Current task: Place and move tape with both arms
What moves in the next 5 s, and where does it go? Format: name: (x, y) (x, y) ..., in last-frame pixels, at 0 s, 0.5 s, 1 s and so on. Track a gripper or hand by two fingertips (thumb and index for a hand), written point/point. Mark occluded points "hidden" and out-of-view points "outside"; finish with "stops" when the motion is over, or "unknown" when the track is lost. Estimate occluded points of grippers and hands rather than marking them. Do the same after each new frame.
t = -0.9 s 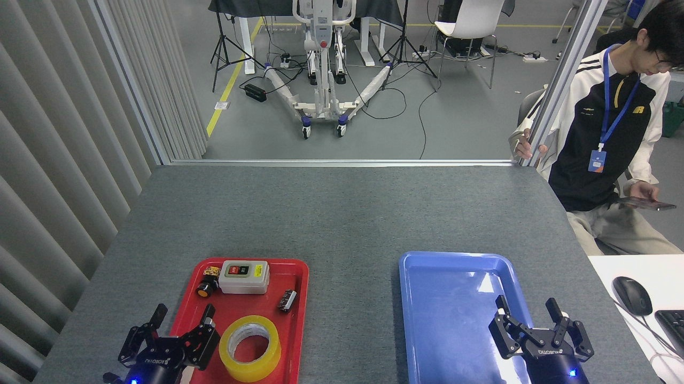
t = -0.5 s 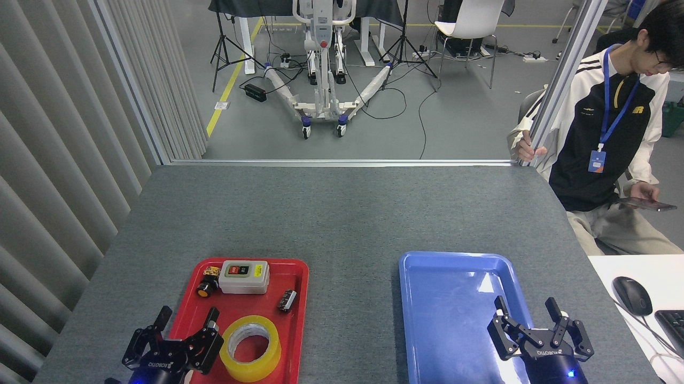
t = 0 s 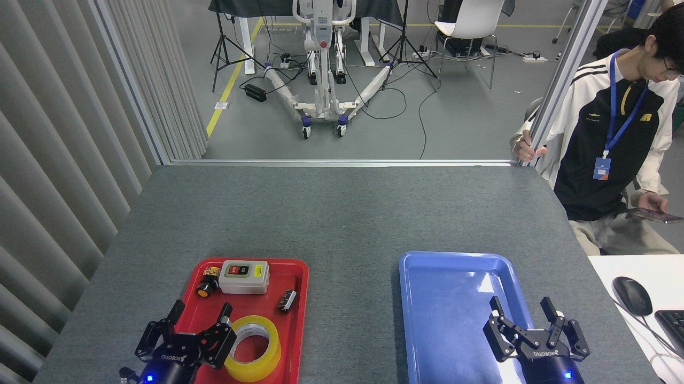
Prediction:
yellow tape roll: (250, 348) (250, 348) (250, 348) (268, 338) (330, 316) (387, 317) (405, 323) (409, 331) (414, 326) (453, 317) (488, 321)
human hand on the left: (545, 150)/(526, 132) (545, 151)/(526, 131) (545, 151)/(526, 131) (545, 150)/(526, 131) (537, 160)/(522, 140) stops
human hand on the right: (665, 209)/(649, 217) (680, 228)/(664, 235) (682, 226)/(669, 233) (682, 220)/(670, 229) stops
robot's left gripper: (182, 300)/(226, 302) (201, 308)/(241, 319) (213, 318)/(248, 334) (252, 328)/(252, 328) (312, 282)/(312, 282) (393, 306)/(393, 306) (399, 309)/(399, 309) (406, 320)/(406, 320) (389, 317)/(404, 328) (340, 296)/(355, 308) (226, 274)/(260, 292)
robot's right gripper: (544, 299)/(496, 298) (543, 300)/(494, 300) (544, 302)/(495, 301) (541, 305)/(492, 305) (540, 307)/(492, 307) (472, 310)/(437, 341) (460, 324)/(425, 361) (421, 337)/(403, 357) (408, 346)/(407, 347) (432, 337)/(432, 337) (471, 332)/(471, 332)

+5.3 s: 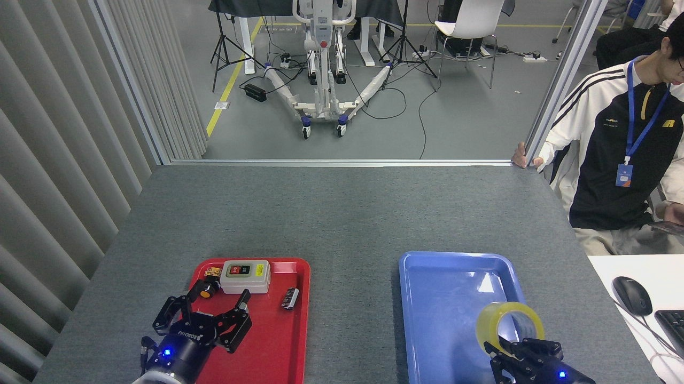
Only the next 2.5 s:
yellow tape roll: (510, 331) (496, 326) stops
human hand on the left: (534, 164)/(520, 143) (534, 164)/(520, 143) (534, 164)/(520, 143) (534, 164)/(520, 143) (534, 164)/(520, 143) (589, 124)/(592, 117)
robot's left gripper: (203, 280)/(246, 288) (188, 270)/(233, 275) (177, 270)/(224, 274) stops
robot's right gripper: (493, 343)/(493, 343) (521, 327)/(481, 345) (510, 314)/(470, 330) (529, 289)/(484, 296) (543, 296)/(494, 296) (547, 298)/(497, 297)

